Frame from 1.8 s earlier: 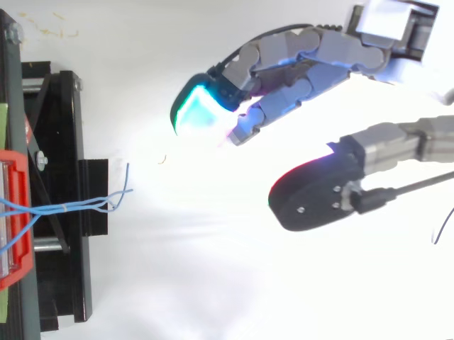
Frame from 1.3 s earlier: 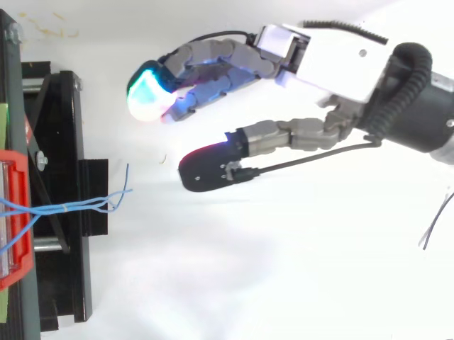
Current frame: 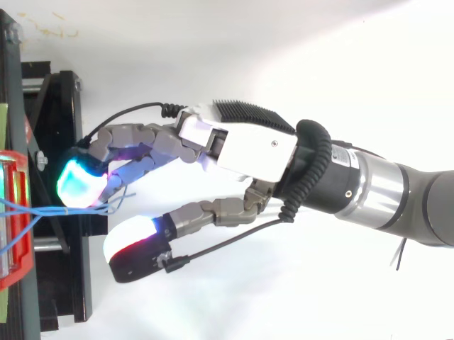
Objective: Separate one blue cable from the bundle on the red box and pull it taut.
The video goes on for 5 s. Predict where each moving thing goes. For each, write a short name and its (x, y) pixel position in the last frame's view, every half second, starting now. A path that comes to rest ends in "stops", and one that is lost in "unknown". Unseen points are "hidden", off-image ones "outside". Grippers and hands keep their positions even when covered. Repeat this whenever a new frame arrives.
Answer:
blue cable: (69, 211) (73, 230) (79, 250) (89, 272) (90, 276) (91, 280) (93, 283) (95, 282) (93, 281) (95, 275) (101, 274)
blue cable bundle: (60, 212) (60, 227) (61, 242) (65, 257) (66, 262) (66, 266) stops
robot's hand: (129, 221) (114, 237) (115, 245) (132, 272) (137, 283) (135, 288) (137, 288) (135, 288) (135, 288) (133, 282) (132, 276)

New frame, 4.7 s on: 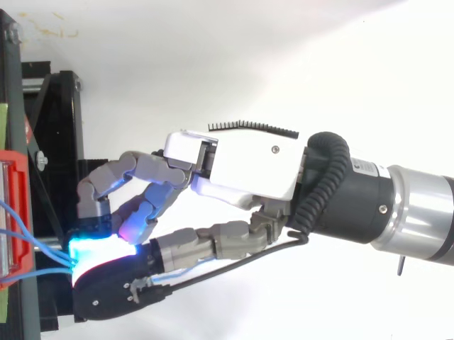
blue cable: (98, 271) (103, 276) (105, 276) (106, 275) (102, 270) (97, 266) (94, 265) (93, 265) (92, 266) (92, 268) (92, 271)
robot's hand: (131, 277) (132, 276) (138, 279) (136, 276) (136, 274) (136, 268) (135, 269) (139, 274) (139, 277) stops

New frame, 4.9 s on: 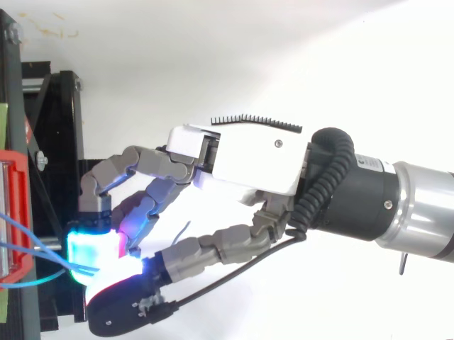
blue cable: (92, 269) (92, 279) (92, 275) (95, 278) (97, 276) (106, 274) (122, 272) (129, 271) (138, 270) (139, 277) (136, 286)
blue cable bundle: (66, 268) (65, 273) (65, 274) (65, 278) (65, 278) (66, 277) (69, 273) (72, 271) (74, 271) (75, 272) (74, 275)
robot's hand: (136, 276) (138, 278) (136, 275) (137, 276) (136, 276) (138, 278) (159, 278) (178, 280) (196, 279) (205, 281) (198, 292)

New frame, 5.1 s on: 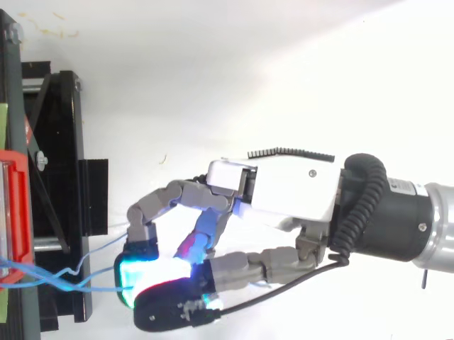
blue cable: (135, 288) (135, 288) (131, 310) (135, 301) (139, 293) (144, 283) (149, 271) stops
blue cable bundle: (74, 276) (69, 265) (67, 275) (68, 274) (70, 273) (72, 271) (74, 268) stops
robot's hand: (193, 291) (186, 295) (188, 312) (190, 316) (199, 315) (231, 285) (235, 285) stops

